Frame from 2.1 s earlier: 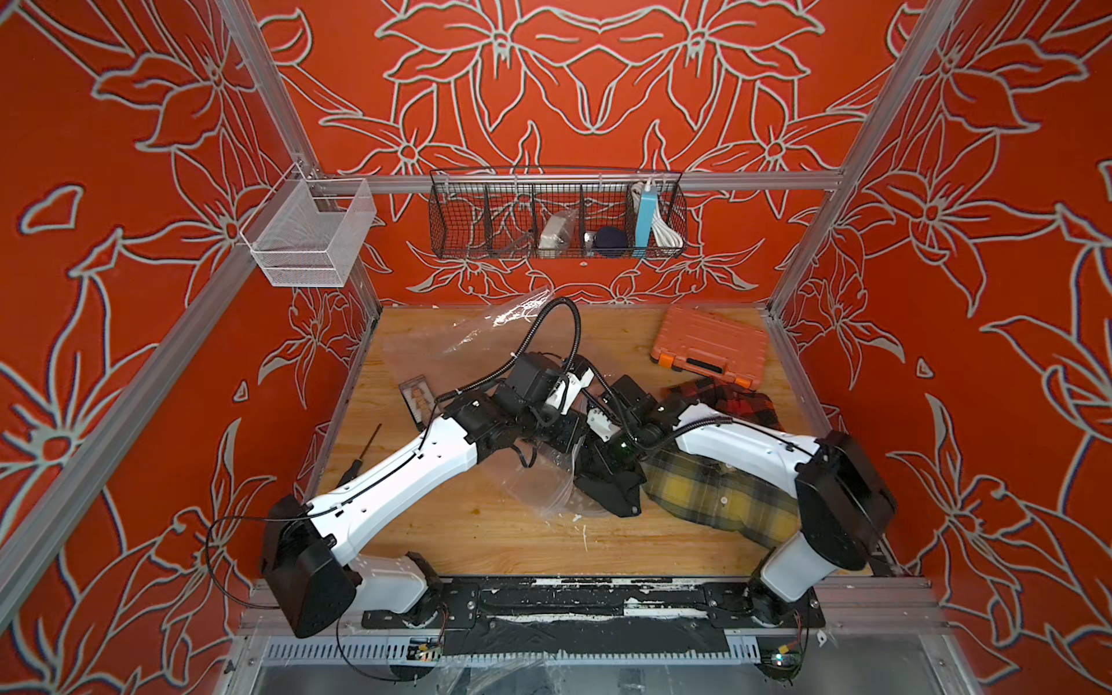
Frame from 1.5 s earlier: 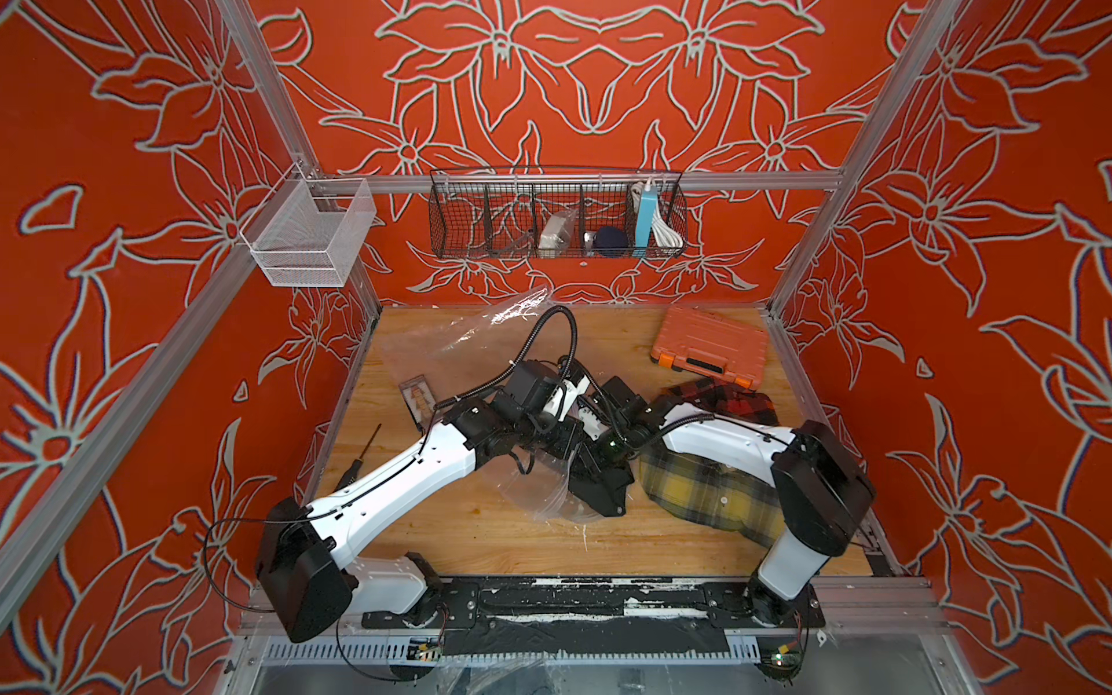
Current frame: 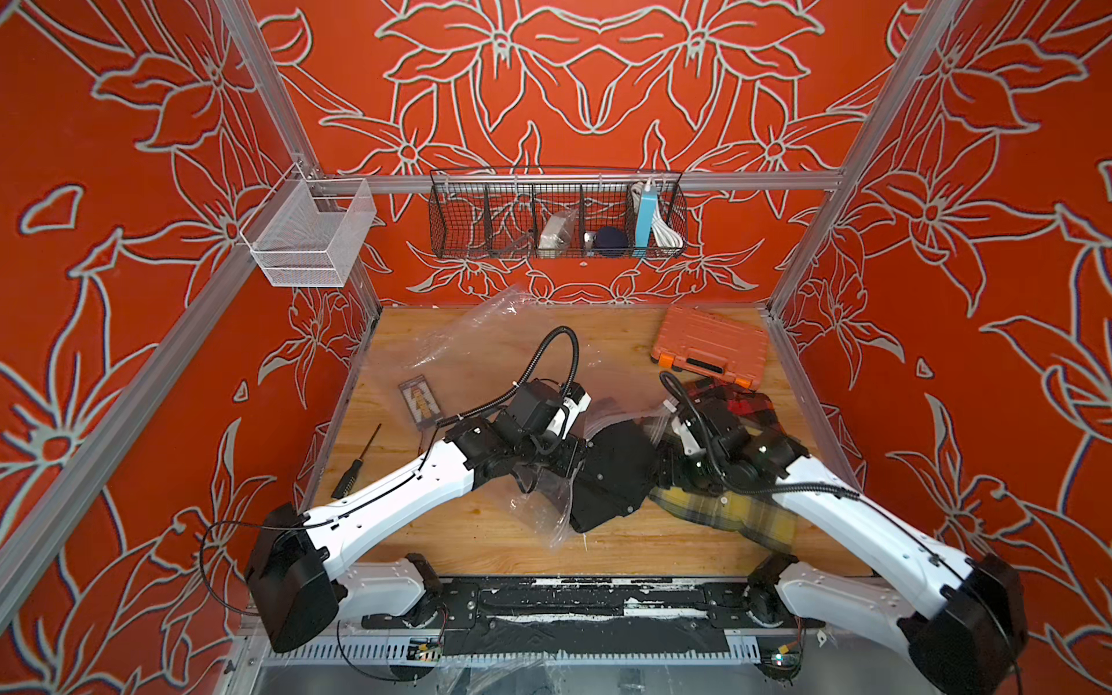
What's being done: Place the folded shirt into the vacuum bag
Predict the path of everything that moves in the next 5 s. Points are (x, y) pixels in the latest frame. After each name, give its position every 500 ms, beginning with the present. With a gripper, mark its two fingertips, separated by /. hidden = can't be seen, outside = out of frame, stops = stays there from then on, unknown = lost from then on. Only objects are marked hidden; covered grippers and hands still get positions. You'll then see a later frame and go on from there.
black shirt: (608, 473) (591, 467) (575, 462) (560, 457) (547, 453) (539, 451) (532, 448) (506, 432) (494, 426) (514, 424) (534, 423)
clear plastic vacuum bag: (506, 407) (500, 409) (494, 411) (489, 414) (487, 419) (489, 423) (492, 427) (481, 427) (473, 427) (490, 428) (507, 424)
left gripper: (577, 469)/(580, 462) (584, 469)/(588, 462) (592, 469)/(595, 462) (597, 467)/(601, 460) (601, 460)/(605, 453) (604, 456)/(608, 449) (608, 453)/(612, 447) (597, 451)/(600, 444) (598, 447)/(601, 440) (622, 448)/(625, 441) (642, 443)/(645, 436)
right gripper: (659, 462)/(662, 476) (638, 457)/(641, 469) (617, 453)/(621, 461) (602, 455)/(606, 462) (596, 469)/(599, 476) (594, 454)/(596, 461) (591, 438)/(592, 445) (571, 440)/(570, 447) (566, 444)/(564, 451) (590, 451)/(588, 458) (595, 449)/(593, 456)

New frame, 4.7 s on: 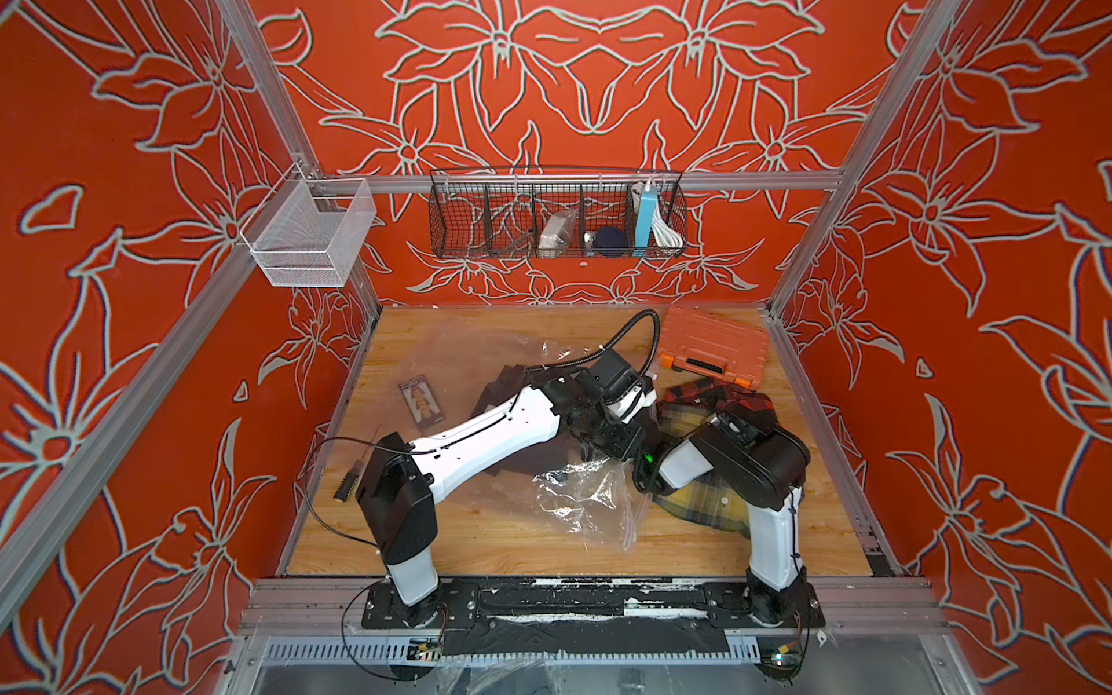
black shirt: (530, 422) (538, 423) (523, 414) (484, 393) (476, 392) (477, 391) (483, 393) (491, 399) (495, 402) (496, 396) (507, 375)
left gripper: (638, 450)/(641, 443) (646, 436)/(649, 429) (643, 430)/(646, 423) (628, 432)/(631, 425) (606, 444)/(610, 437) (580, 446)/(584, 438) (564, 451)/(568, 439) (521, 459)/(528, 445) (497, 463)/(506, 448) (496, 443)/(504, 431) (502, 394)/(510, 382)
right gripper: (606, 455)/(605, 462) (586, 443)/(583, 450) (562, 432)/(558, 439) (535, 424)/(532, 431) (551, 436)/(550, 448) (602, 449)/(609, 466) (622, 414)/(631, 427) (568, 394)/(579, 405) (540, 387)/(552, 396) (549, 407)/(561, 414) (545, 413)/(557, 420)

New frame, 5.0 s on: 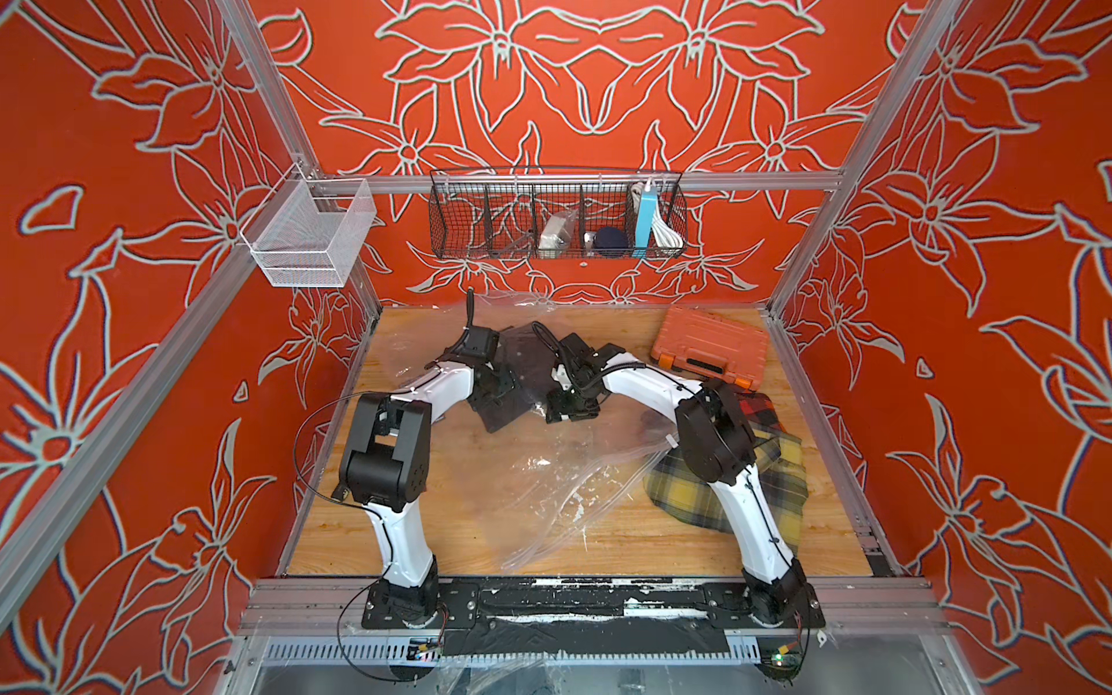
black shirt: (507, 375) (497, 370) (477, 364) stops
clear plastic vacuum bag: (518, 417) (514, 412) (504, 410) stops
yellow plaid shirt: (726, 478) (725, 476) (725, 476) (725, 476) (724, 476) (724, 477) (723, 478) (718, 478) (722, 486) (715, 483) (697, 454)
left gripper: (502, 394)/(511, 382) (497, 386)/(504, 374) (492, 396)/(498, 381) (541, 423)/(544, 406) (594, 466)/(598, 450) (593, 468)/(597, 453) (592, 469)/(596, 455) (592, 469)/(596, 455) (592, 469)/(596, 455) (591, 471)/(594, 457) (586, 479)/(591, 466)
right gripper: (546, 414)/(558, 420) (530, 408)/(542, 415) (523, 398)/(534, 408) (615, 399)/(623, 413) (684, 453)/(696, 467) (679, 453)/(692, 466) (674, 453)/(688, 466) (671, 457)/(683, 466) (666, 465)/(673, 471) (674, 462)/(679, 468) (676, 434)/(679, 440)

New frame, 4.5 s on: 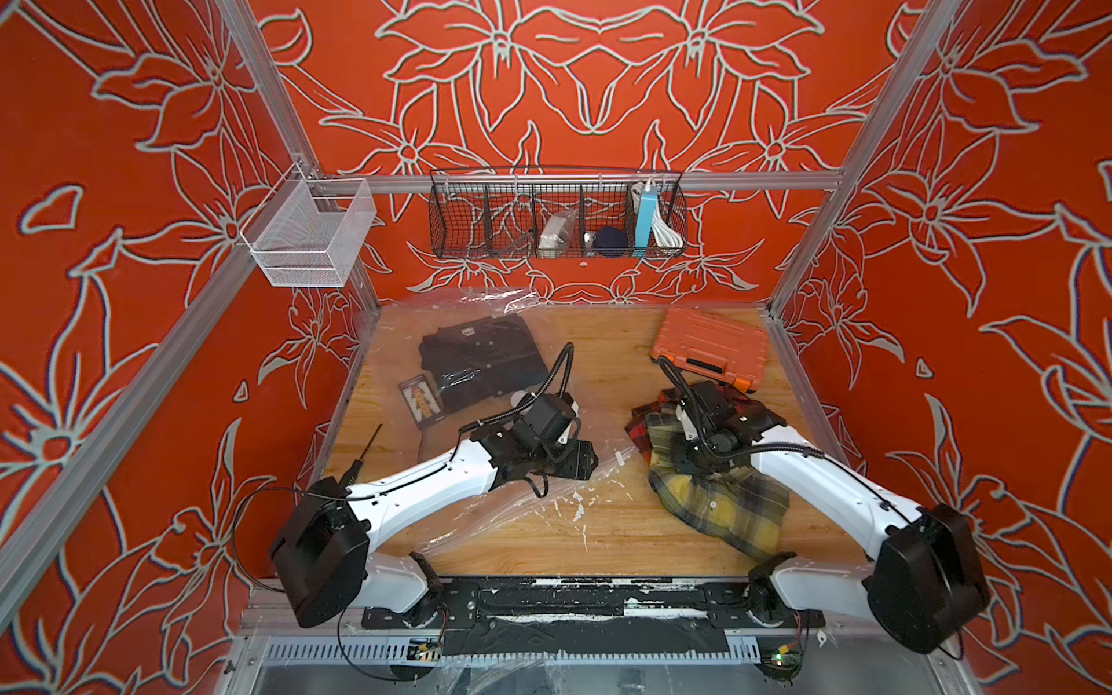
yellow plaid shirt: (714, 483) (696, 452) (653, 465) (638, 471) (638, 471) (639, 469) (638, 469) (638, 467) stops
left gripper: (591, 471)/(594, 457) (586, 480)/(591, 466) (543, 470)/(546, 455) (555, 464)/(557, 452) (579, 456)/(580, 448) (592, 441)/(594, 436) (573, 448)/(575, 443) (577, 448)/(579, 443) (575, 436)/(577, 431) (570, 445)/(572, 436) (596, 474)/(601, 460)
right gripper: (674, 462)/(679, 467) (676, 432)/(679, 438) (611, 447)/(617, 458) (657, 445)/(663, 458) (694, 447)/(698, 459) (695, 455)/(698, 462) (693, 450)/(697, 457) (697, 448)/(700, 455) (700, 426)/(704, 433) (698, 431)/(702, 440) (690, 452)/(695, 466)

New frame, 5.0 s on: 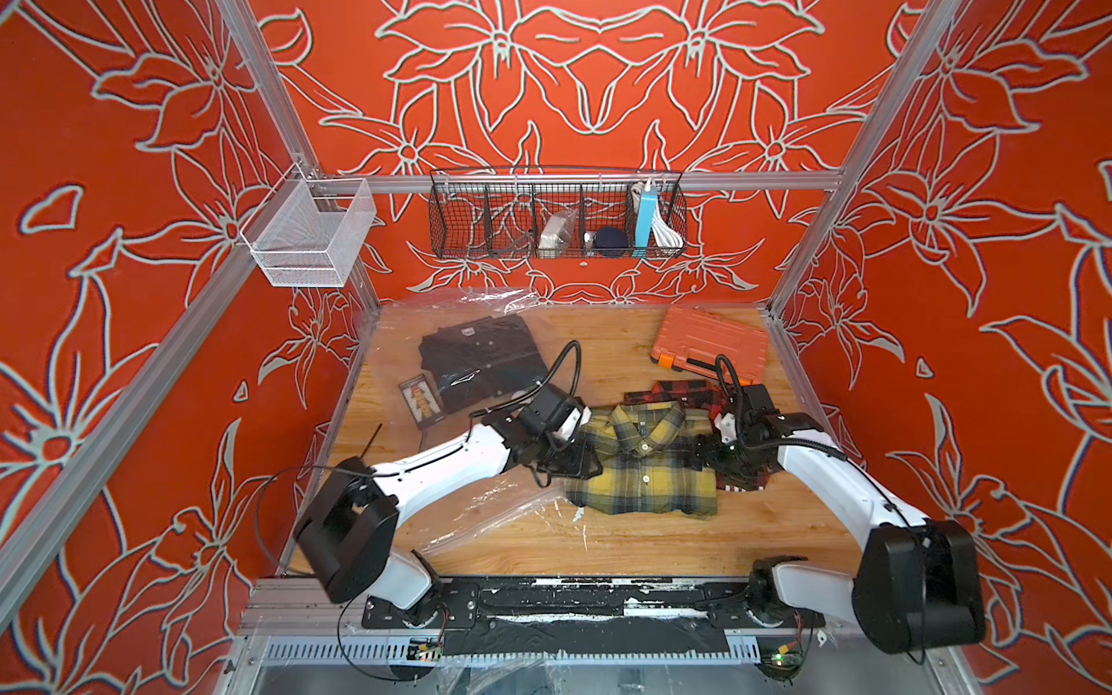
left gripper: (596, 474)/(601, 460) (614, 476)/(618, 462) (614, 475)/(617, 463) (610, 474)/(613, 465) (611, 476)/(614, 467) (613, 476)/(616, 467) (613, 479)/(616, 470) (608, 476)/(611, 468) (579, 466)/(582, 456) (548, 462)/(552, 450) (543, 466)/(546, 454)
right gripper: (690, 452)/(695, 466) (685, 453)/(692, 467) (688, 444)/(694, 459) (688, 441)/(693, 456) (681, 446)/(687, 457) (678, 449)/(682, 457) (681, 444)/(684, 450) (660, 442)/(665, 449) (624, 453)/(630, 460) (624, 457)/(630, 463) (644, 452)/(650, 458)

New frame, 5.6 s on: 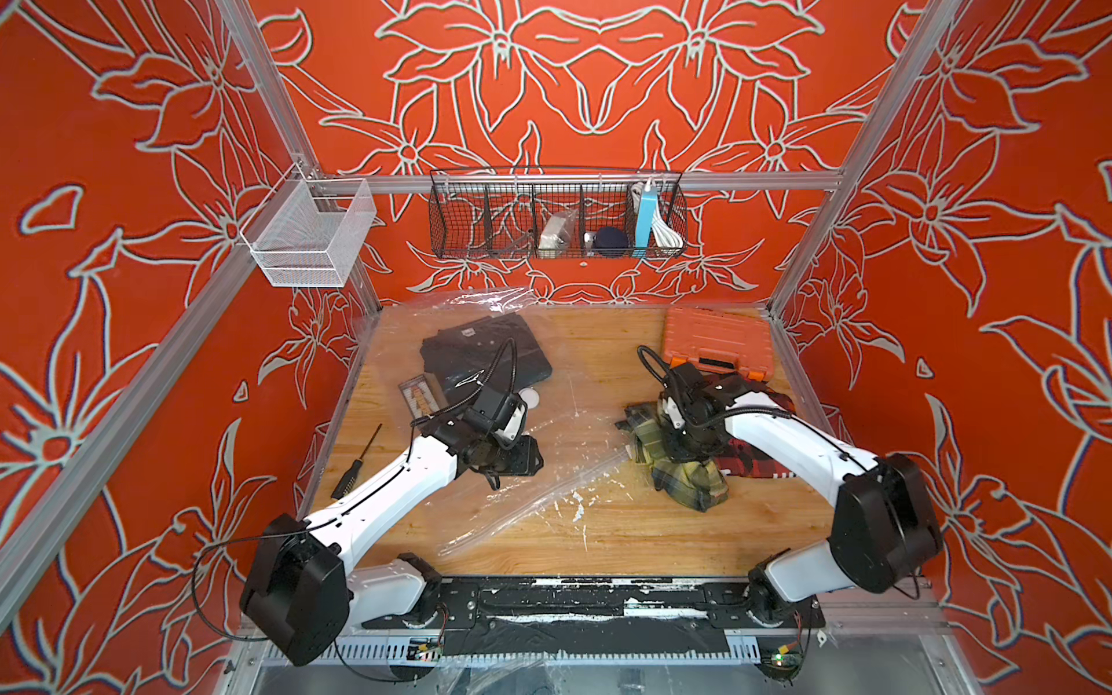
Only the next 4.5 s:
yellow plaid shirt: (674, 455) (646, 438) (625, 425) (619, 424) (613, 440) (602, 463) (593, 480) (585, 475) (577, 469) (572, 466)
left gripper: (537, 471)/(540, 459) (543, 504)/(550, 491) (542, 515)/(551, 503) (537, 510)/(545, 503) (538, 492)/(545, 487) (543, 464)/(549, 459) (548, 441)/(554, 436) (554, 441)/(559, 435) (560, 441)/(565, 435) (563, 441)/(568, 434)
right gripper: (667, 447)/(672, 452) (646, 430)/(650, 437) (626, 418)/(630, 425) (618, 418)/(621, 425) (612, 434)/(616, 441) (605, 456)/(610, 463) (597, 472)/(602, 479) (585, 462)/(590, 469) (574, 452)/(579, 459) (566, 447)/(572, 453)

